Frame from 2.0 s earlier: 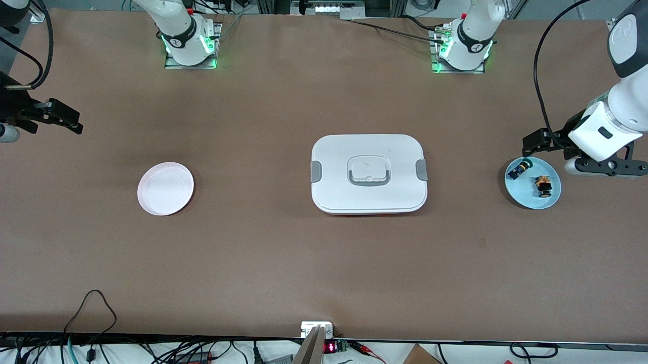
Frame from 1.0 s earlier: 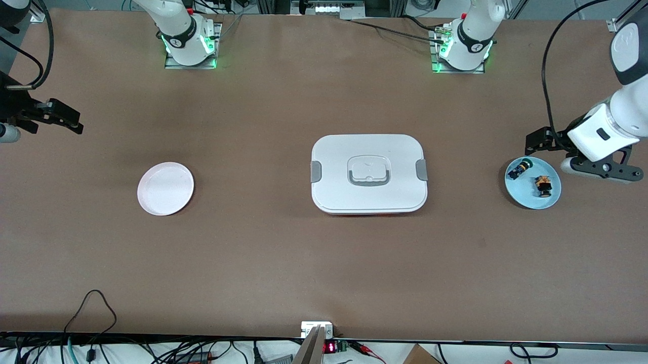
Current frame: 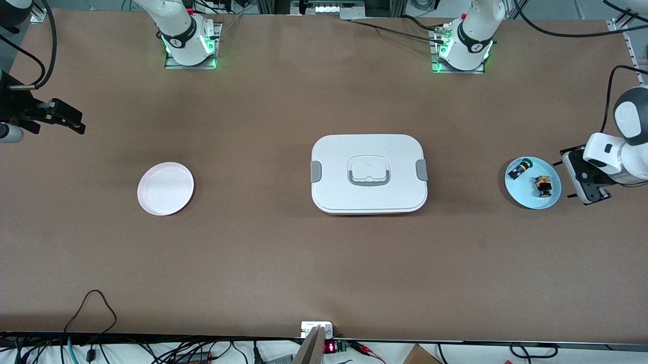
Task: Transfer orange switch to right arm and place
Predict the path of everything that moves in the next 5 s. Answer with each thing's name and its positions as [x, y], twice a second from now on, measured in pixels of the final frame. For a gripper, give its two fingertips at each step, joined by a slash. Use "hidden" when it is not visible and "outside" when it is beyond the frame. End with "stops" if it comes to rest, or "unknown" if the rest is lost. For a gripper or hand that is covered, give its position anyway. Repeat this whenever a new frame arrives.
orange switch: [544, 186] [544, 186] [544, 186] [544, 186] [544, 186] [544, 186] [547, 191] [525, 183] [453, 163] [375, 127] [301, 109]
robot's left gripper: [556, 166]/[570, 195] [554, 173]/[560, 201] [551, 178]/[555, 204] [547, 177]/[550, 202] [546, 174]/[548, 200] [545, 177]/[546, 197] [547, 183]/[548, 202] [525, 173]/[527, 195] [453, 153]/[451, 178] [382, 110]/[374, 139] [301, 94]/[299, 127]
robot's right gripper: [41, 130]/[81, 130] [41, 130]/[81, 130] [42, 130]/[83, 130] [45, 130]/[86, 130] [45, 130]/[86, 130] [47, 131]/[88, 130] [72, 136]/[112, 133] [67, 135]/[107, 133] [120, 139]/[149, 132] [185, 146]/[197, 138] [213, 144]/[209, 138]

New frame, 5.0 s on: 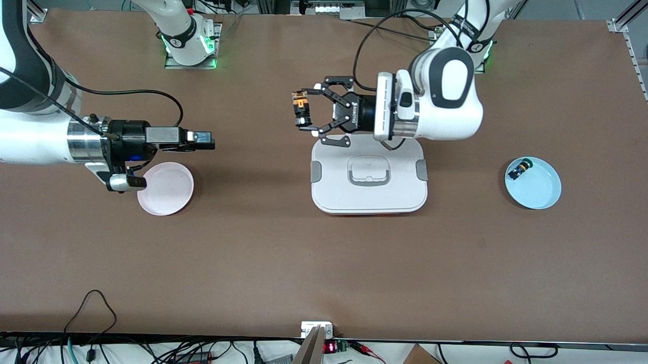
orange switch: [302, 109] [276, 105] [268, 104] stops
robot's left gripper: [302, 95]/[300, 128] [274, 90]/[277, 123] [266, 88]/[269, 121] [266, 89]/[269, 121] [266, 89]/[269, 121] [266, 89]/[269, 121] [266, 89]/[269, 121] [266, 88]/[269, 121] [266, 88]/[268, 120] [268, 85]/[272, 125] [314, 123]/[324, 165]
robot's right gripper: [213, 144]/[209, 138] [238, 137]/[235, 141] [254, 115]/[255, 117] [250, 104]/[250, 105] [253, 102]/[247, 106] [259, 101]/[254, 106] [267, 101]/[264, 105] [269, 101]/[266, 102] stops

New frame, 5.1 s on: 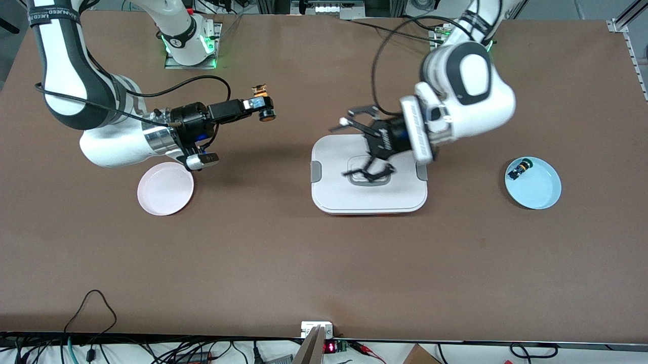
orange switch: [263, 103] [242, 120] [204, 138] [180, 156] [158, 174] [150, 187] [165, 188] stops
robot's left gripper: [329, 133]/[341, 173] [454, 181]/[470, 212] [515, 200]/[539, 224] [557, 212]/[586, 236] [584, 213]/[618, 239] [597, 191]/[638, 216] [566, 167]/[610, 184] [562, 160]/[607, 169] [548, 156]/[589, 156] [549, 147]/[587, 144] [548, 144]/[585, 140]
robot's right gripper: [266, 103]/[263, 101] [242, 122]/[242, 118] [202, 140]/[207, 133] [161, 162]/[169, 152] [136, 183]/[142, 172] [145, 193]/[150, 182] [161, 195]/[164, 184] [165, 192]/[168, 182] [156, 199]/[166, 176] [131, 200]/[150, 176] [109, 176]/[139, 166]

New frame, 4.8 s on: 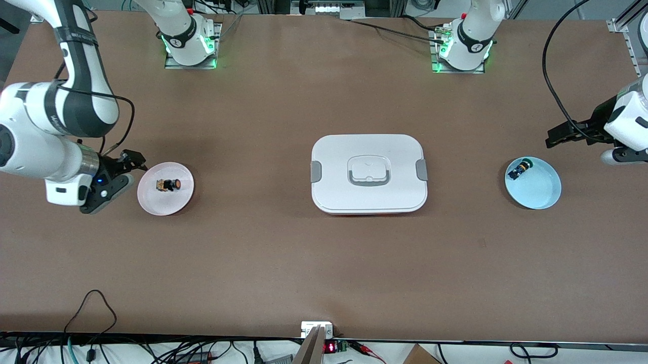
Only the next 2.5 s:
robot's right gripper: [118, 188]/[143, 169] [103, 162]/[136, 160] [69, 136]/[106, 138] [28, 132]/[66, 138] [32, 129]/[69, 134] [26, 118]/[64, 123]

